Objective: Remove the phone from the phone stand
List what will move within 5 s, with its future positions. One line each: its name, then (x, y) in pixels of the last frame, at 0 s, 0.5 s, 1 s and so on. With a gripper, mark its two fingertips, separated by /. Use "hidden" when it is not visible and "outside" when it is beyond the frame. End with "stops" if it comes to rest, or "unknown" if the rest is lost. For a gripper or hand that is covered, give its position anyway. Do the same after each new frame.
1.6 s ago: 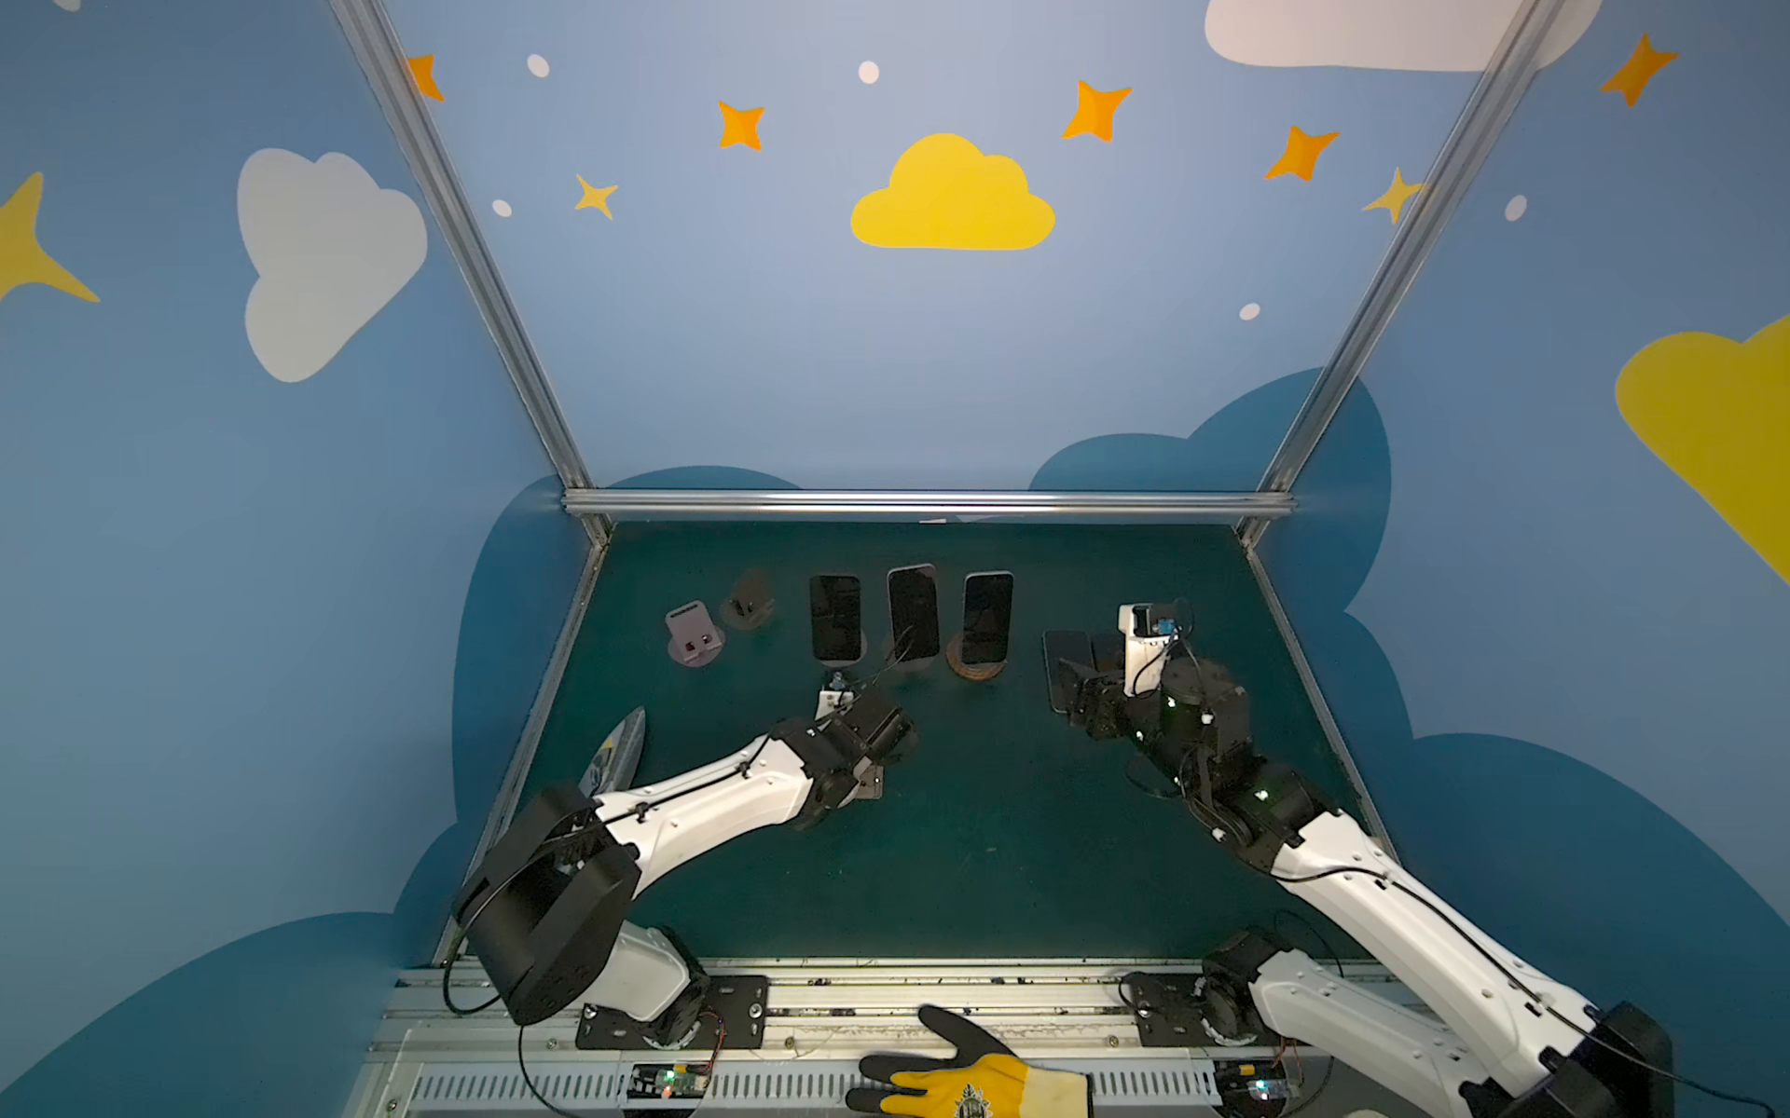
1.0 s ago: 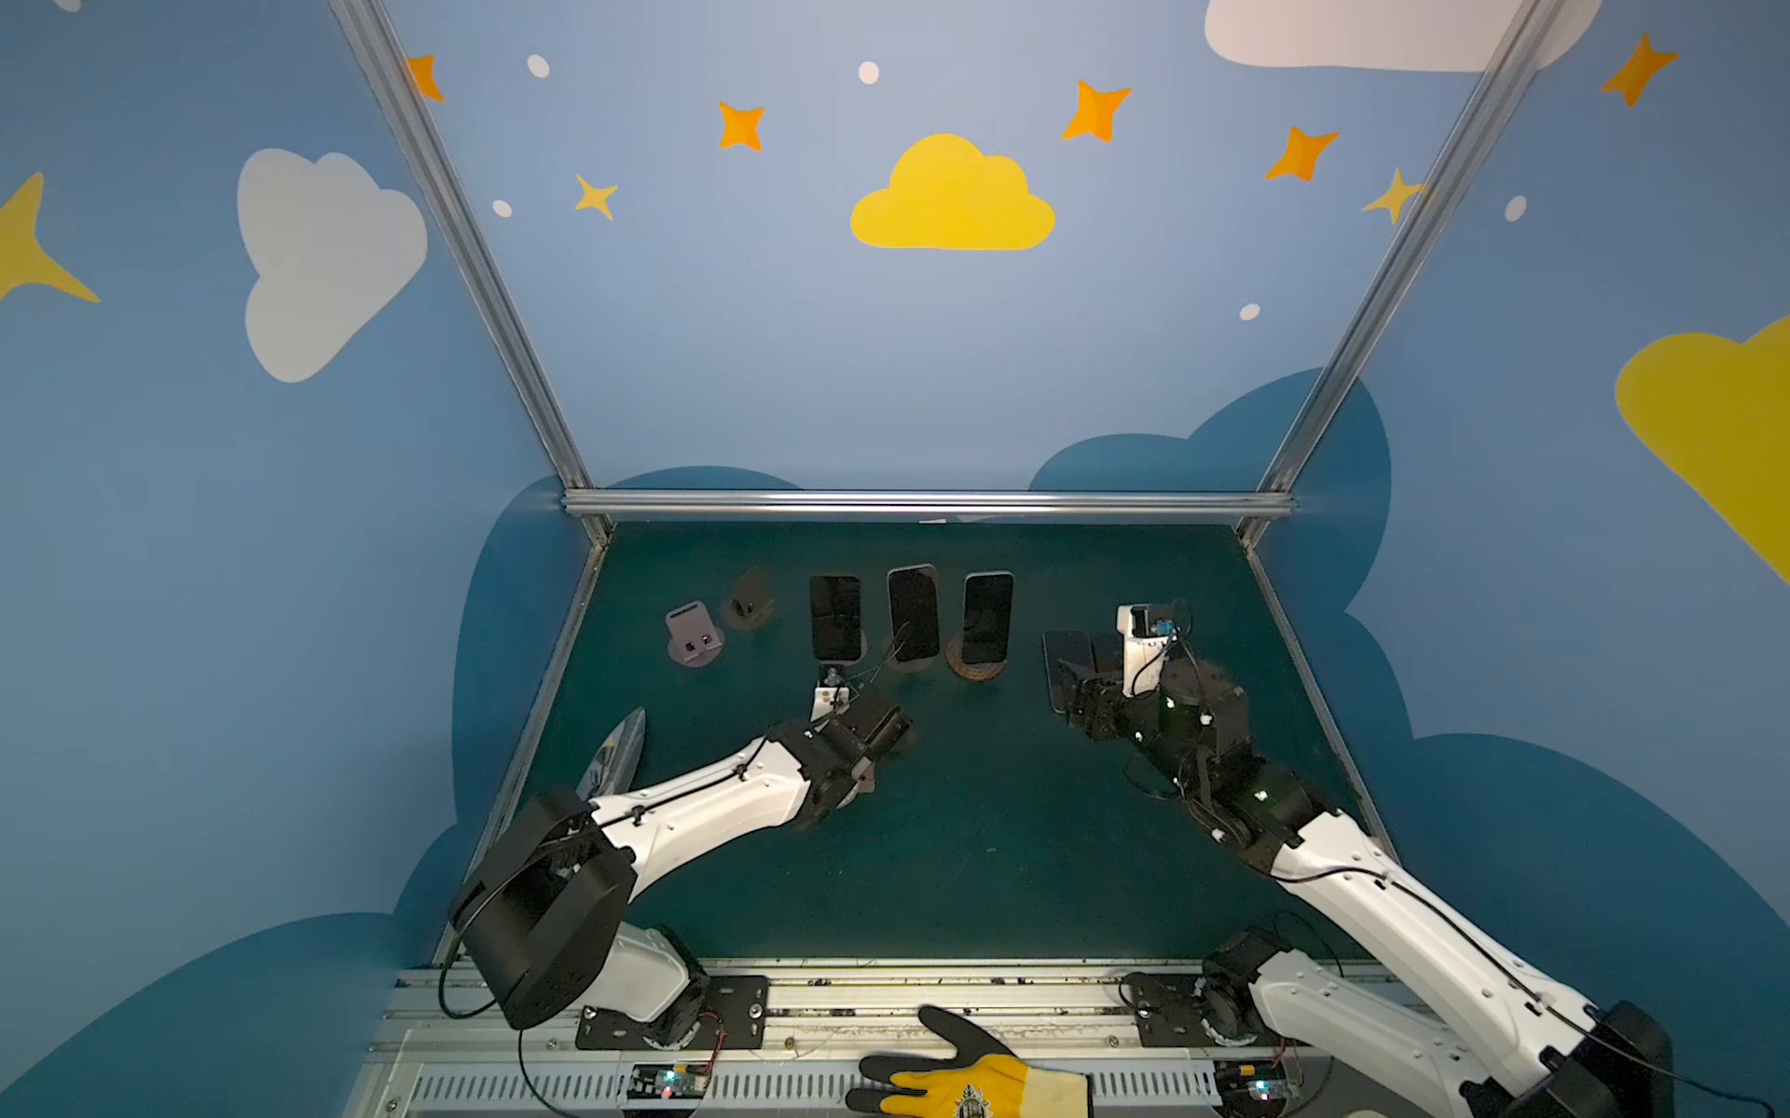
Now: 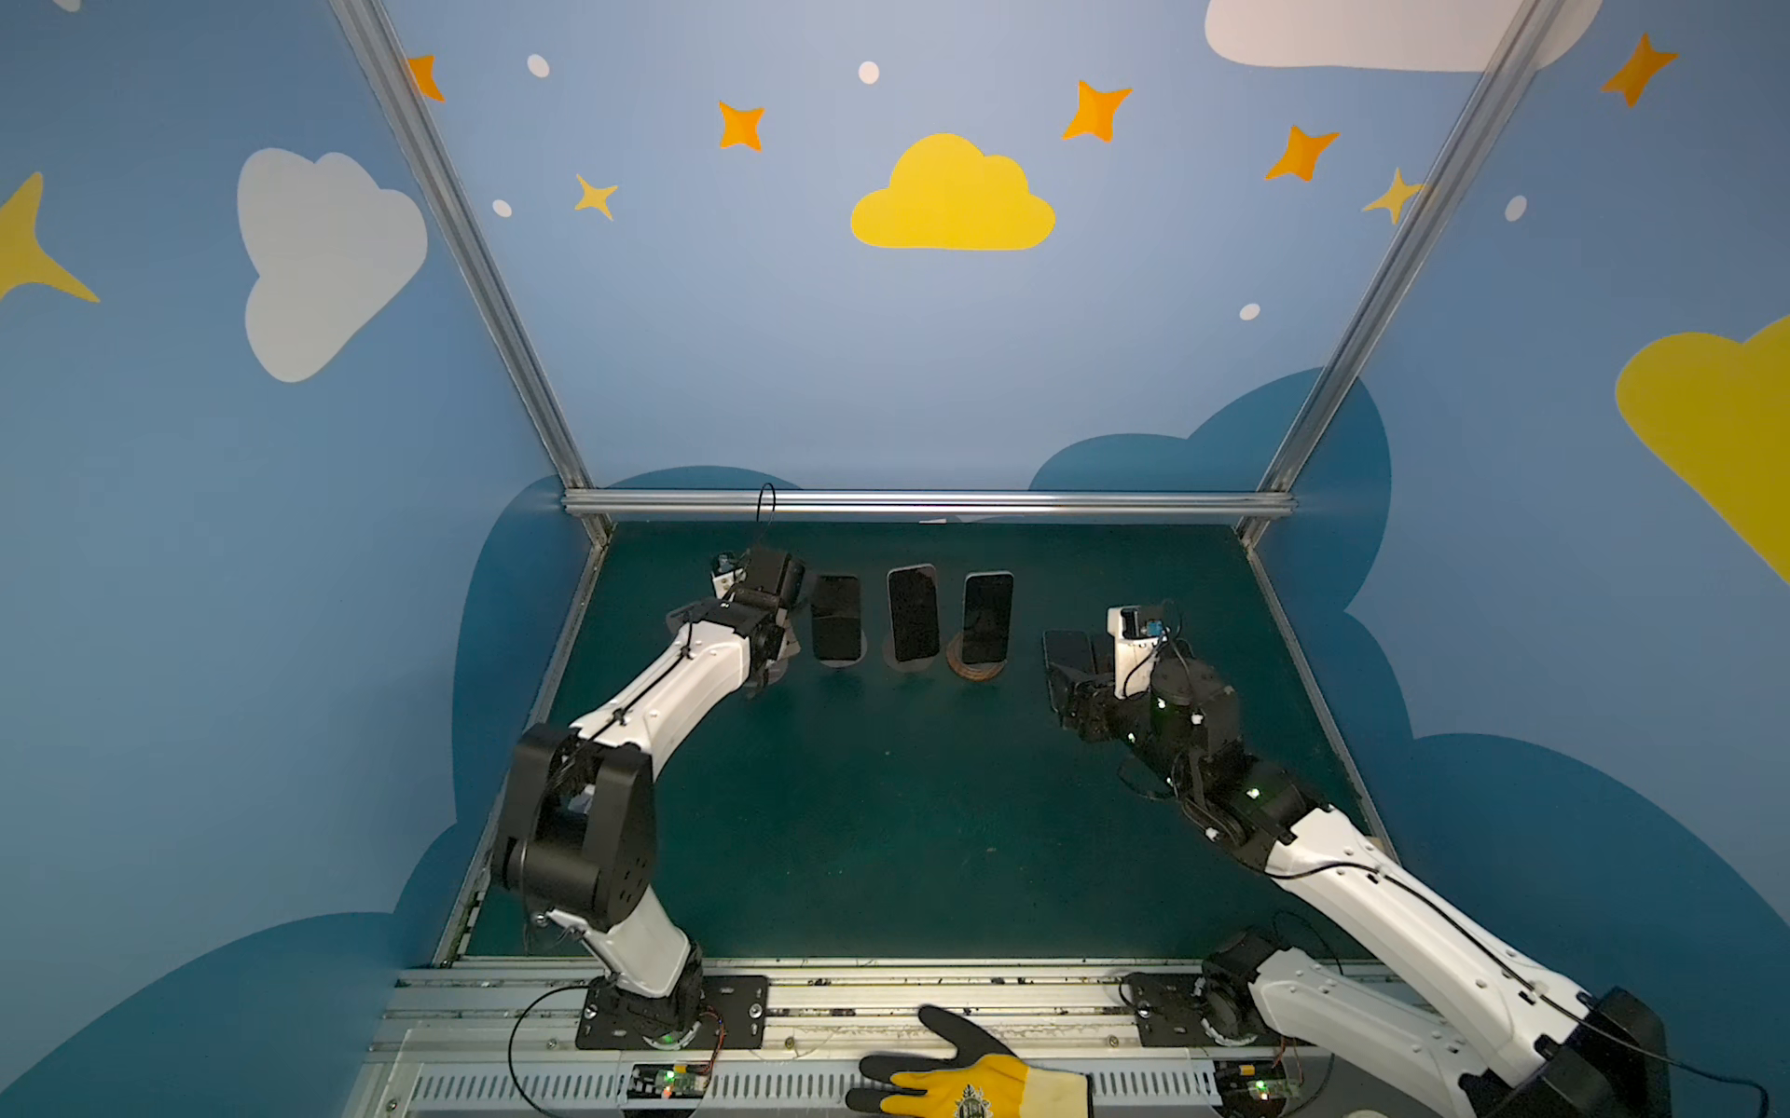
left gripper: (761, 623)/(794, 632) (759, 601)/(791, 620) (757, 579)/(787, 607) (755, 556)/(783, 595) (749, 548)/(774, 604) (760, 533)/(784, 586) (772, 564)/(791, 605) (793, 574)/(811, 612) (817, 580)/(834, 616) (828, 583)/(844, 619) (832, 584)/(849, 620)
right gripper: (1057, 716)/(1054, 671) (1049, 724)/(1044, 678) (1040, 732)/(1034, 686) (1032, 741)/(1024, 693) (1037, 730)/(1029, 679) (1057, 697)/(1049, 641) (1052, 684)/(1047, 629) (1020, 651)/(1019, 600) (982, 615)/(989, 568) (964, 599)/(984, 558) (958, 604)/(995, 574)

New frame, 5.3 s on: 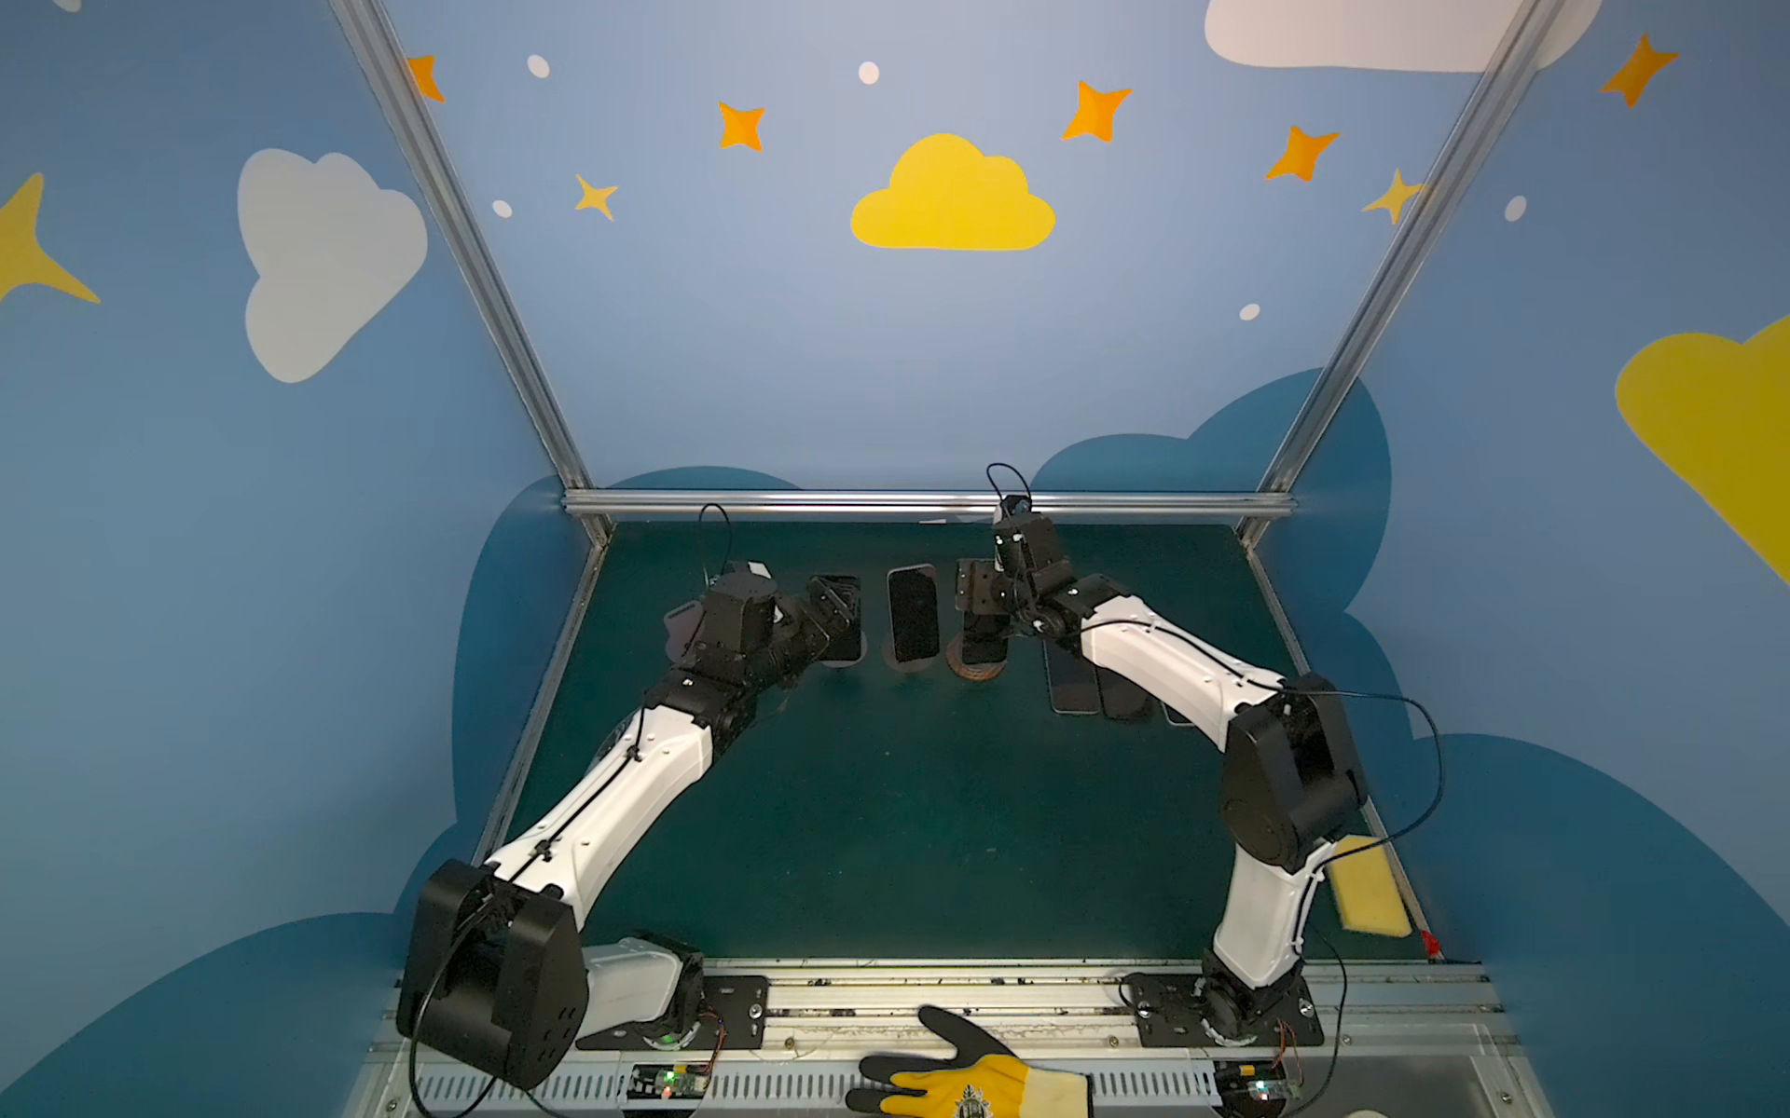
black smartphone: (984, 618) (984, 618) (984, 618) (984, 618) (984, 614) (998, 615) (1044, 650) (1111, 721) (1122, 764) (1115, 790) (1100, 799)
left gripper: (833, 584)/(850, 620) (836, 584)/(853, 620) (836, 584)/(853, 620) (836, 584)/(853, 620) (836, 584)/(853, 620) (838, 584)/(855, 620) (853, 589)/(871, 627) (869, 595)/(889, 637) stops
right gripper: (957, 604)/(1001, 581) (957, 607)/(1010, 602) (959, 609)/(1010, 607) (961, 609)/(1010, 608) (962, 606)/(1010, 606) (976, 607)/(1023, 607) (1020, 641)/(1067, 641) (1086, 710)/(1136, 710) (1093, 745)/(1145, 745) (1085, 760)/(1139, 760) (1067, 754)/(1126, 754)

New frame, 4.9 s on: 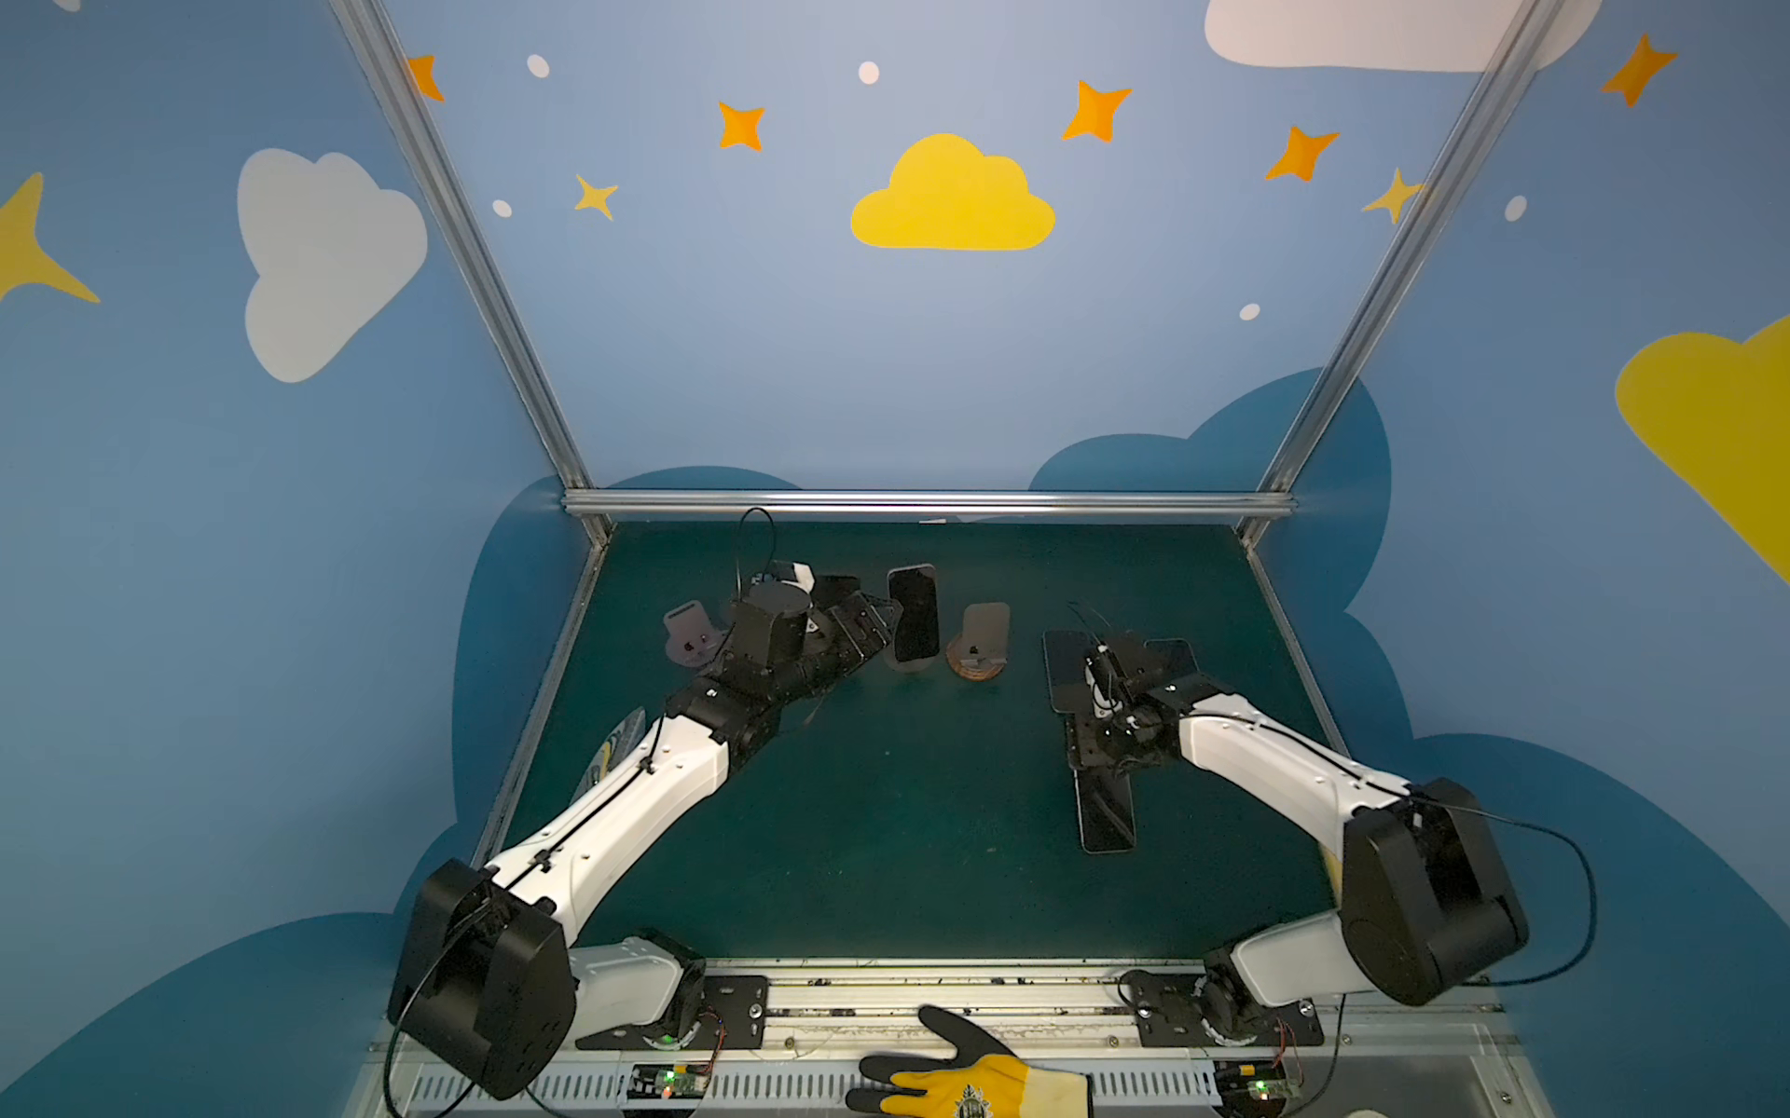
left gripper: (873, 595)/(892, 637) (873, 598)/(892, 640) (874, 598)/(894, 640) (875, 598)/(895, 640) (875, 598)/(895, 640) (876, 598)/(896, 640) (878, 598)/(898, 640) (870, 597)/(890, 638) (845, 593)/(864, 632) (836, 590)/(853, 626) (833, 587)/(850, 623)
right gripper: (1068, 755)/(1127, 755) (1057, 752)/(1119, 752) (1056, 747)/(1117, 747) (1054, 743)/(1116, 743) (1050, 741)/(1117, 741) (1047, 740)/(1122, 741) (1043, 721)/(1128, 725) (1021, 687)/(1072, 675) (968, 662)/(987, 615) (954, 654)/(987, 643) (959, 640)/(996, 637)

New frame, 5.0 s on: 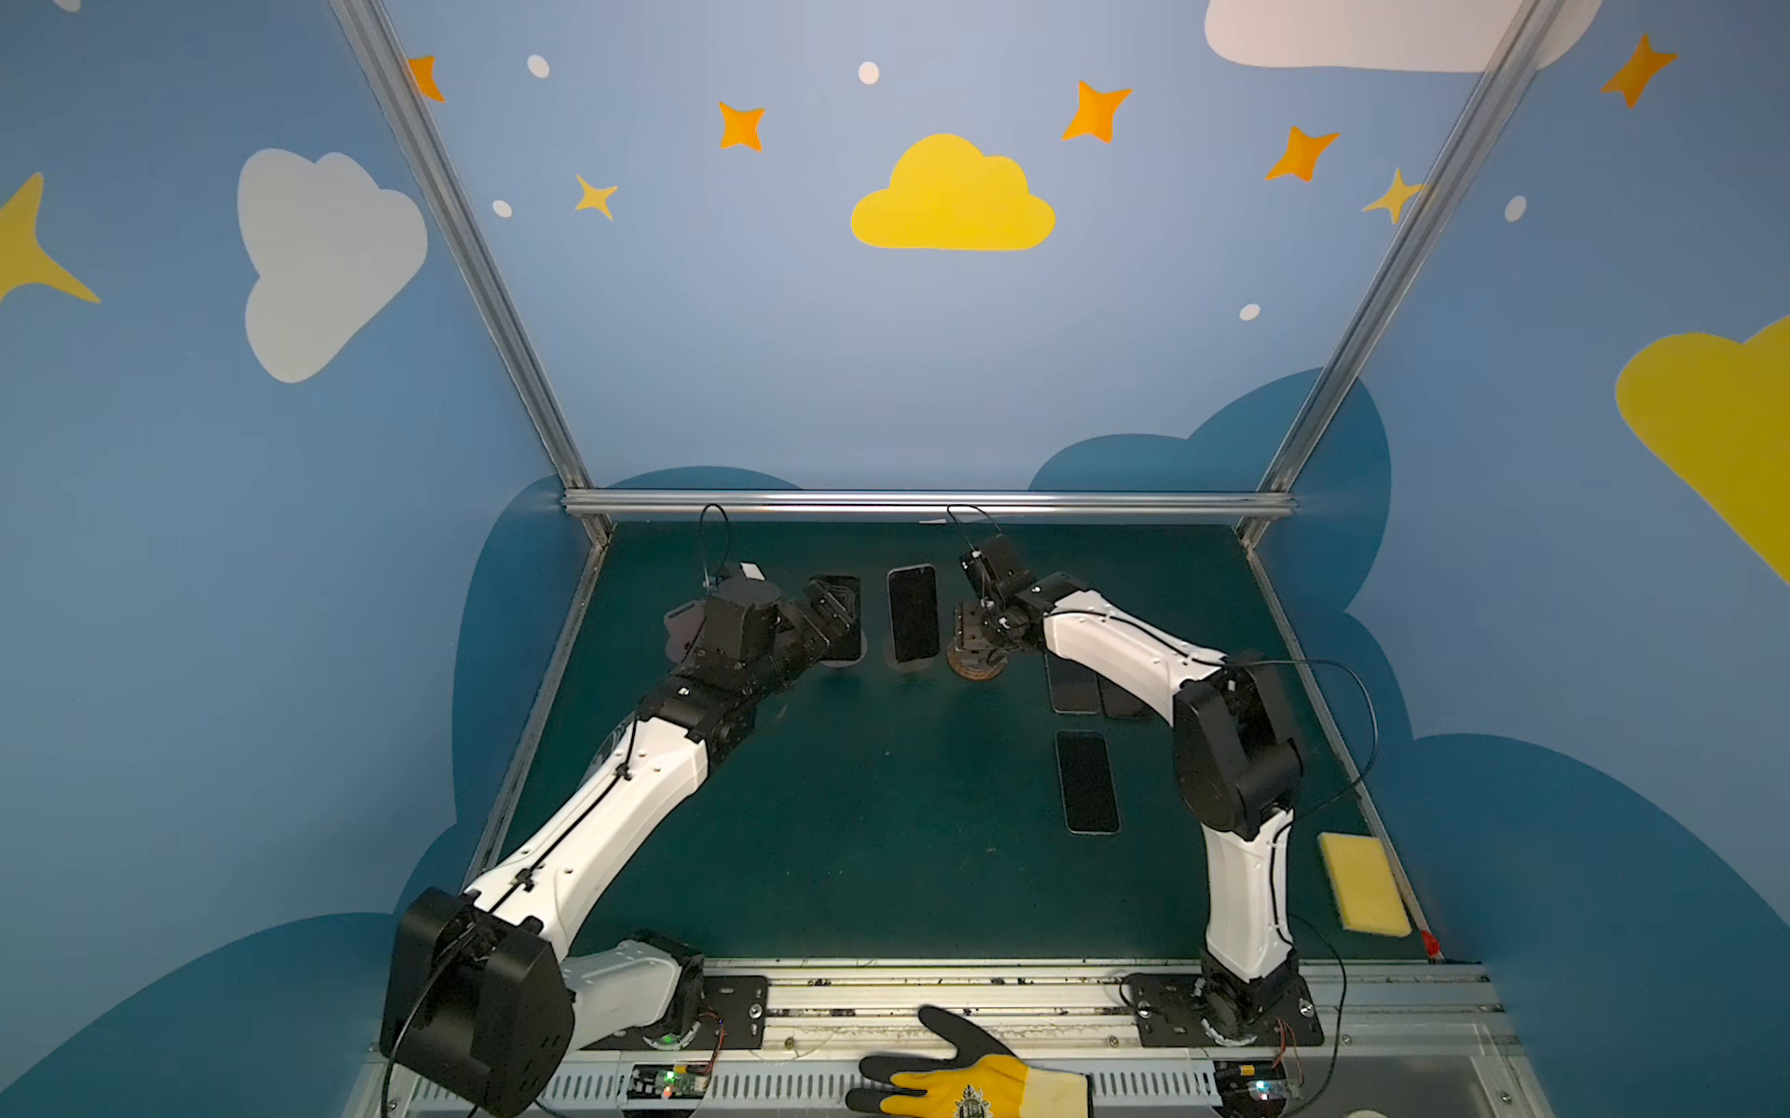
phone stand with round wooden base: (976, 643) (981, 627) (986, 608) stops
left gripper: (833, 587)/(850, 623) (831, 587)/(848, 623) (826, 585)/(843, 621) (814, 580)/(831, 616) (794, 571)/(810, 607) (772, 563)/(787, 597) (773, 564)/(787, 597) (784, 570)/(798, 601) stops
right gripper: (959, 640)/(996, 637) (964, 621)/(1000, 621) (963, 604)/(1006, 604) (978, 594)/(991, 558) (984, 616)/(986, 569) (986, 645)/(985, 596) (944, 634)/(945, 587) (889, 604)/(908, 568) (879, 599)/(926, 581) (881, 607)/(937, 598) (881, 607)/(937, 600)

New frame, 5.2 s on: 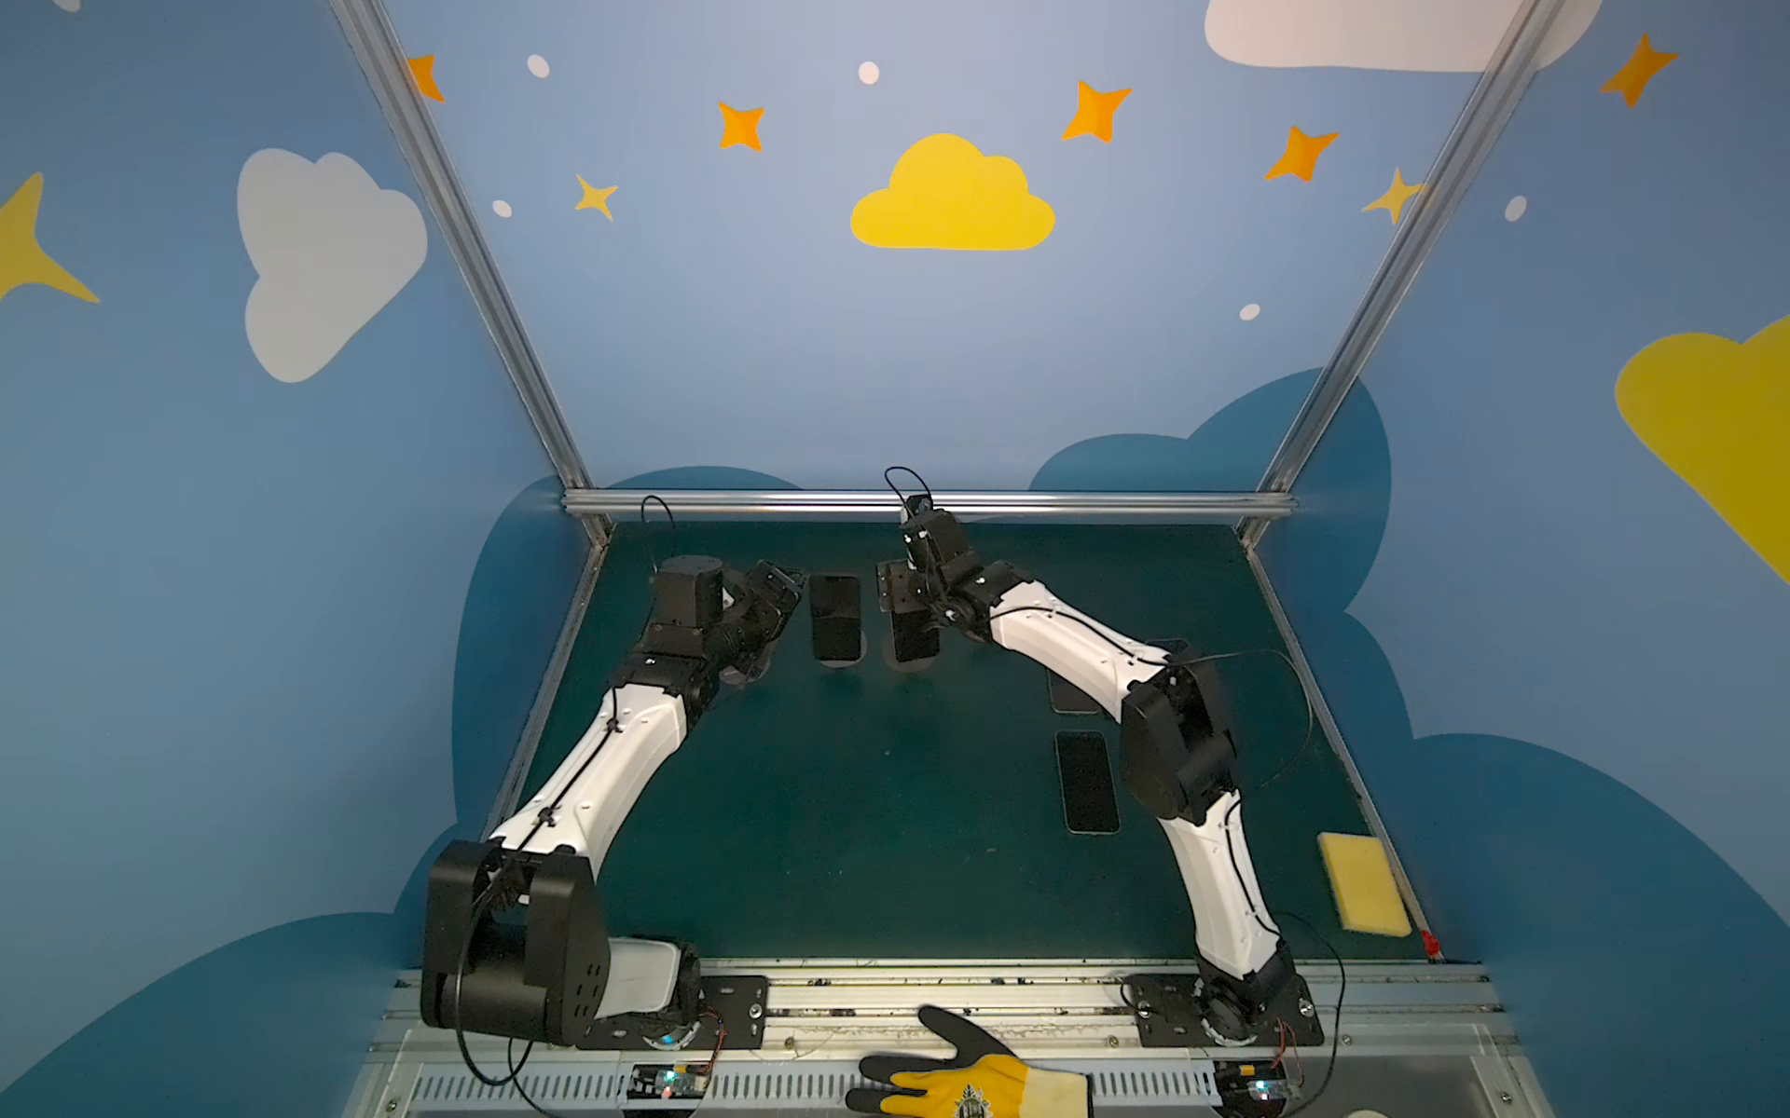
black smartphone: (912, 612) (912, 612) (912, 612) (918, 606) (968, 630) (1053, 682) (1146, 746) (1179, 773) (1175, 777) (1161, 777) (1155, 780)
left gripper: (786, 570)/(800, 601) (786, 570)/(800, 601) (789, 570)/(803, 601) (805, 572)/(819, 605) (836, 580)/(850, 614) (873, 592)/(887, 625) (903, 604)/(915, 636) (916, 611)/(927, 642) stops
right gripper: (881, 607)/(937, 601) (884, 609)/(937, 604) (889, 612)/(937, 609) (893, 604)/(941, 601) (941, 626)/(990, 623) (1023, 676)/(1075, 674) (1114, 738)/(1168, 738) (1145, 758)/(1203, 759) (1141, 752)/(1203, 755) (1130, 741)/(1191, 746) (1124, 741)/(1186, 743)

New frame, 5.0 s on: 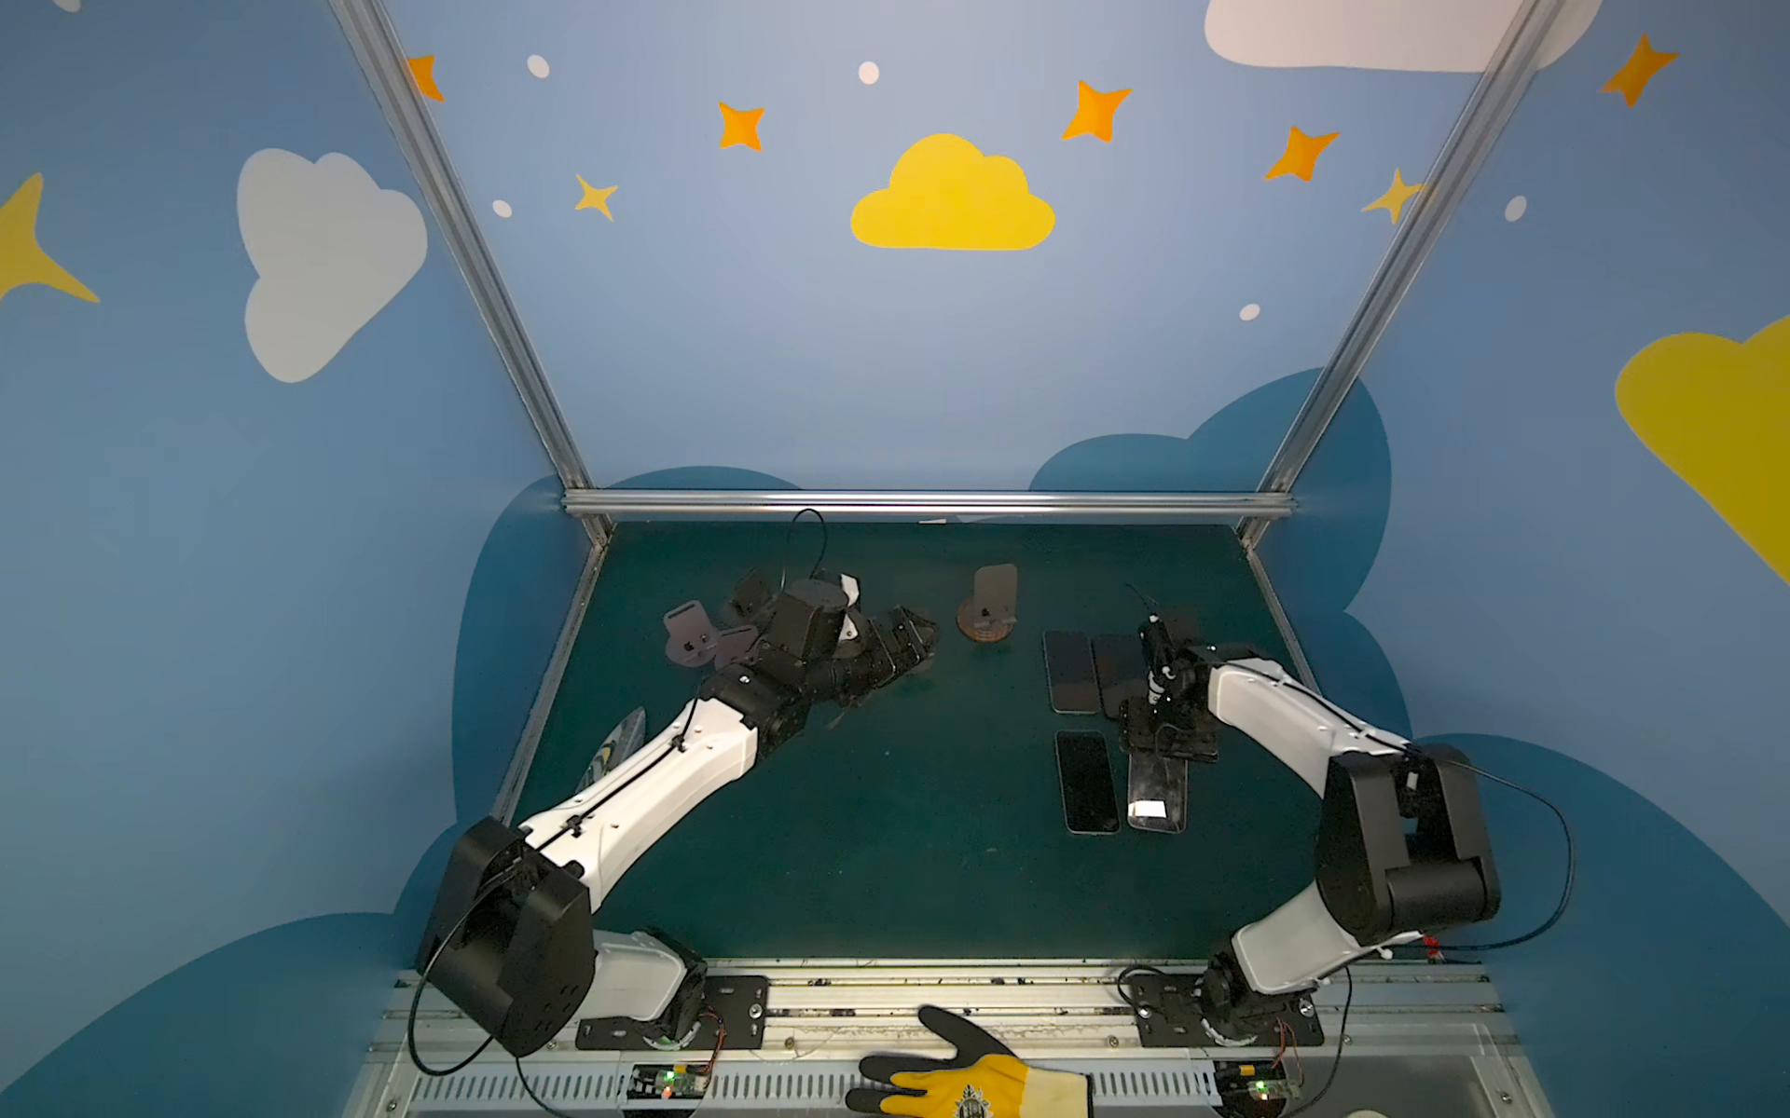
left gripper: (926, 618)/(934, 648) (926, 618)/(934, 648) (926, 618)/(934, 648) (926, 618)/(934, 648) (923, 616)/(932, 648) (909, 609)/(920, 646) (831, 584)/(845, 620) (828, 581)/(842, 623) (833, 584)/(847, 632) (836, 584)/(858, 632) (833, 595)/(878, 612)
right gripper: (1124, 741)/(1186, 743) (1121, 746)/(1183, 749) (1118, 746)/(1181, 746) (1115, 743)/(1184, 746) (1109, 734)/(1189, 736) (1105, 699)/(1175, 702) (1077, 702)/(1082, 648) (1043, 707)/(1026, 660) (1043, 746)/(1024, 696) (1052, 760)/(1040, 705) (1063, 757)/(1052, 699)

